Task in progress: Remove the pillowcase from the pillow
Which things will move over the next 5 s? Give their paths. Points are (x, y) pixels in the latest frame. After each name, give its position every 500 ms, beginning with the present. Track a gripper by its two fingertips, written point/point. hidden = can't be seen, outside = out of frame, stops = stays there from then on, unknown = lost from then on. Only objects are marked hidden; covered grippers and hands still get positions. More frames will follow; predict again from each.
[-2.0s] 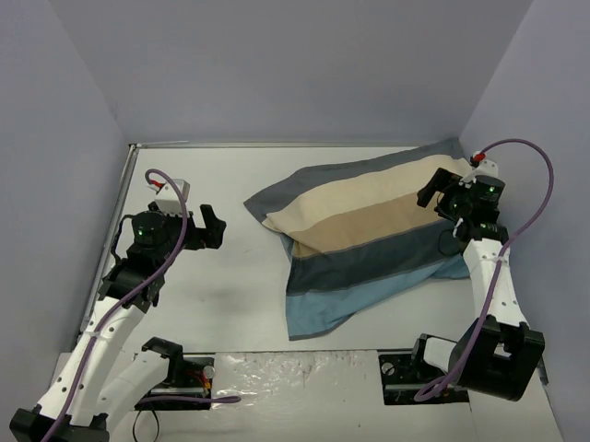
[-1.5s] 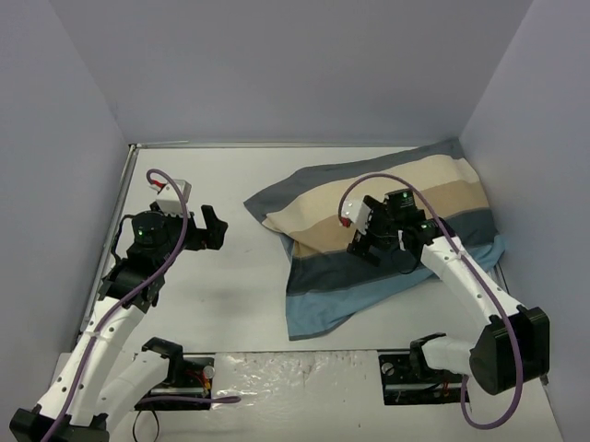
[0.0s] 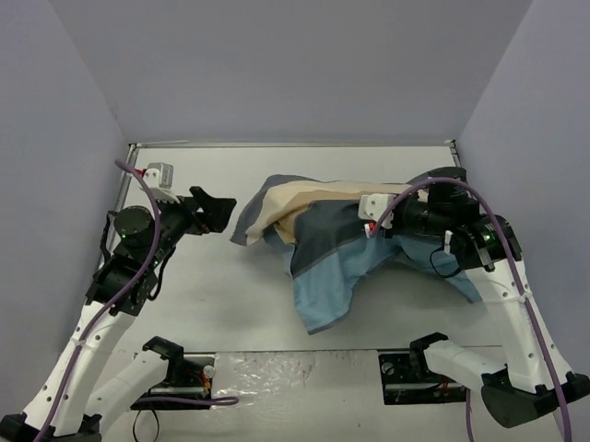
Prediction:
blue striped pillowcase: (353, 235) (351, 247) (356, 260) (360, 272) (356, 257) (344, 241) (342, 236) (342, 236) (342, 236) (356, 233) (355, 238)
robot's left gripper: (206, 199)/(237, 201) (237, 210)/(258, 246) (292, 249)/(295, 290) (317, 268)/(318, 272) (300, 245)/(303, 245) (253, 223)/(269, 222) (207, 204)/(242, 204) (237, 258)/(263, 252) (260, 247)/(261, 246) (228, 242)/(229, 241) (220, 248)/(237, 241)
robot's right gripper: (372, 209)/(372, 206) (367, 230)/(367, 227) (364, 238)/(364, 234) (372, 219)/(372, 216) (330, 195)/(331, 192) (329, 189)/(347, 168) (373, 198)/(398, 179) (412, 209)/(438, 205) (422, 216)/(424, 216) (453, 216)/(455, 216) (408, 215)/(431, 187)

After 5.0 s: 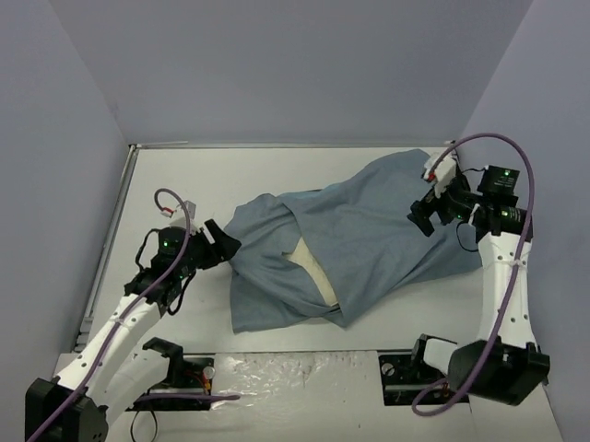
blue striped pillowcase: (355, 239) (355, 239) (355, 239) (352, 235) (345, 226) (337, 220) (320, 216) (319, 220) (322, 222) (328, 222) (335, 222)
cream pillow with yellow edge: (360, 235) (360, 235) (360, 235) (357, 230) (349, 217) (342, 209) (324, 204) (328, 200) (330, 208) (332, 223) (332, 229)
robot's left gripper: (220, 248)/(237, 241) (262, 255)/(285, 257) (271, 263)/(293, 261) (268, 266)/(269, 266) (257, 273)/(258, 273) (275, 271)/(276, 271) (292, 271)/(293, 272) (247, 255)/(248, 255) (228, 251)/(229, 250) (225, 229)/(226, 228) (212, 210)/(232, 196)
robot's right gripper: (407, 215)/(431, 187) (324, 279)/(308, 244) (319, 288)/(304, 259) (316, 287)/(308, 270) (314, 250)/(313, 248) (314, 217)/(315, 215) (290, 229)/(291, 228) (314, 197)/(314, 195) (330, 268)/(330, 265) (348, 267)/(347, 264) (341, 275)/(340, 273)

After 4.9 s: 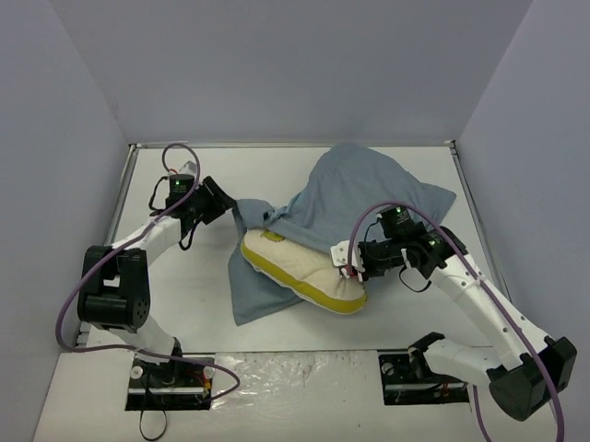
blue striped pillowcase: (334, 222) (337, 221) (337, 221) (338, 221) (340, 218) (313, 219) (290, 218) (282, 216) stops
cream pillow with yellow edge: (333, 227) (329, 233) (329, 233) (329, 232) (331, 230) (294, 228) (269, 224) stops
robot's left gripper: (224, 209)/(234, 202) (204, 191)/(228, 180) (235, 268)/(254, 256) (262, 280)/(286, 270) (278, 269)/(284, 266) (210, 241)/(212, 240) (197, 235)/(199, 234) stops
robot's right gripper: (344, 270)/(343, 268) (334, 280)/(329, 255) (361, 190)/(385, 170) (385, 179)/(414, 173) (390, 179)/(414, 175) (405, 186)/(407, 186) (378, 209)/(397, 193) (390, 246)/(391, 215) (386, 232)/(391, 217) (394, 225)/(395, 224) (407, 218)/(422, 203)

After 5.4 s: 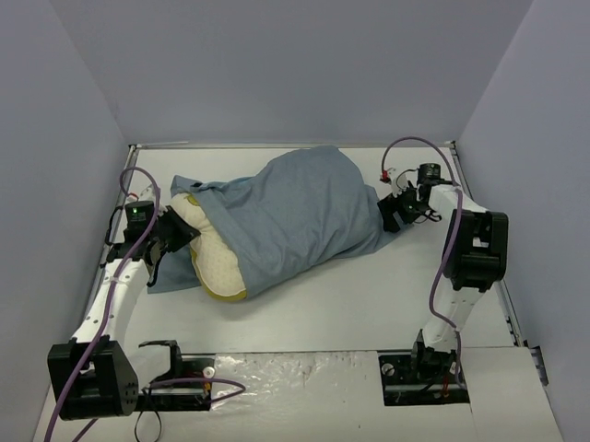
blue striped pillowcase: (285, 217) (286, 217) (315, 220) (328, 225) (327, 229) (325, 229) (323, 229) (323, 203) (339, 250) (349, 262) (346, 253)
cream pillow with yellow edge: (268, 223) (269, 222) (286, 224) (293, 228) (290, 231) (290, 231) (290, 231) (287, 204) (302, 249) (311, 261) (312, 253)
robot's left gripper: (196, 232)/(198, 231) (197, 232)/(199, 231) (196, 214)/(197, 213) (195, 219)/(196, 217) (179, 218)/(202, 206) (176, 220)/(198, 203) (201, 217)/(210, 206) (214, 181)/(217, 181) (229, 198)/(232, 199) (242, 234)/(245, 236) (235, 227)/(238, 229)
robot's right gripper: (386, 228)/(403, 215) (396, 219)/(399, 218) (444, 216)/(445, 216) (470, 241)/(471, 241) (422, 214)/(440, 199) (345, 185)/(364, 182) (340, 194)/(344, 195) (351, 168)/(353, 167) (373, 203)/(375, 199) (384, 233)/(398, 209) (392, 197)/(414, 182)

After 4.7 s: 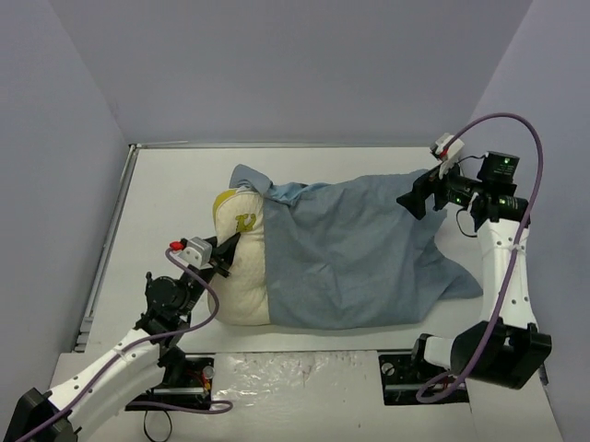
blue striped pillowcase: (350, 252) (343, 254) (337, 249) (327, 240) (313, 229) (316, 227) (324, 227) (327, 227) (326, 226) (320, 222) (309, 229)
cream pillow with yellow edge: (313, 253) (312, 252) (300, 245) (281, 233) (259, 219) (264, 222) (274, 226) (277, 228) (276, 227) (266, 222) (242, 225)
robot's left gripper: (233, 229)/(237, 231) (235, 224)/(239, 226) (234, 225)/(238, 227) (225, 215)/(229, 217) (180, 171)/(184, 172) (176, 165)/(206, 158) (175, 223)/(199, 203) (206, 283)/(224, 256) (209, 282)/(219, 260) (194, 254)/(194, 252) (159, 240)/(160, 238)
robot's right gripper: (396, 199)/(418, 177) (389, 186)/(410, 180) (394, 194)/(395, 194) (420, 186)/(421, 185) (457, 191)/(459, 191) (368, 270)/(372, 238) (380, 271)/(378, 237) (395, 288)/(395, 255) (391, 276)/(393, 254) (402, 257)/(403, 256) (452, 255)/(453, 253)

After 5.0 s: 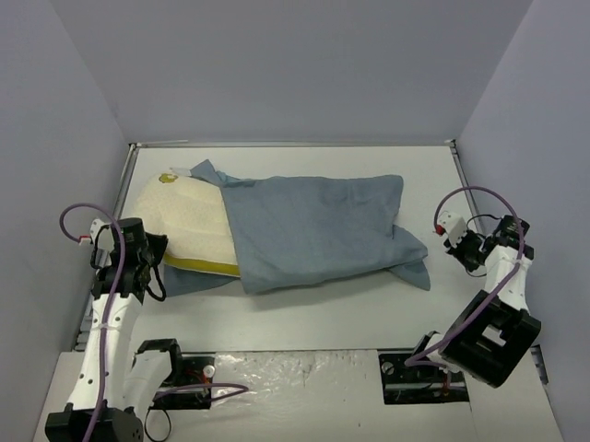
blue striped pillowcase: (309, 229) (322, 223) (337, 219) (337, 219) (337, 219) (337, 219) (332, 219) (318, 219) (318, 219) (316, 220) (316, 224)
cream pillow with yellow edge: (242, 225) (255, 219) (261, 216) (261, 216) (261, 216) (261, 215) (253, 213) (237, 211) (238, 212) (241, 213) (243, 214)
robot's left gripper: (159, 240)/(160, 238) (182, 238)/(202, 218) (171, 217)/(202, 207) (175, 205)/(201, 193) (178, 200)/(202, 189) (194, 195)/(198, 193) (177, 191)/(178, 190) (169, 185)/(171, 184) (171, 186)/(173, 186) (175, 186)/(176, 185) (178, 185)/(179, 185)
robot's right gripper: (452, 255)/(453, 254) (404, 244)/(414, 227) (369, 195)/(387, 191) (374, 169)/(397, 167) (368, 184)/(391, 180) (372, 184)/(373, 184) (414, 173)/(416, 173) (358, 218)/(361, 189) (342, 195)/(336, 167) (331, 185)/(331, 177) (338, 188)/(338, 187)

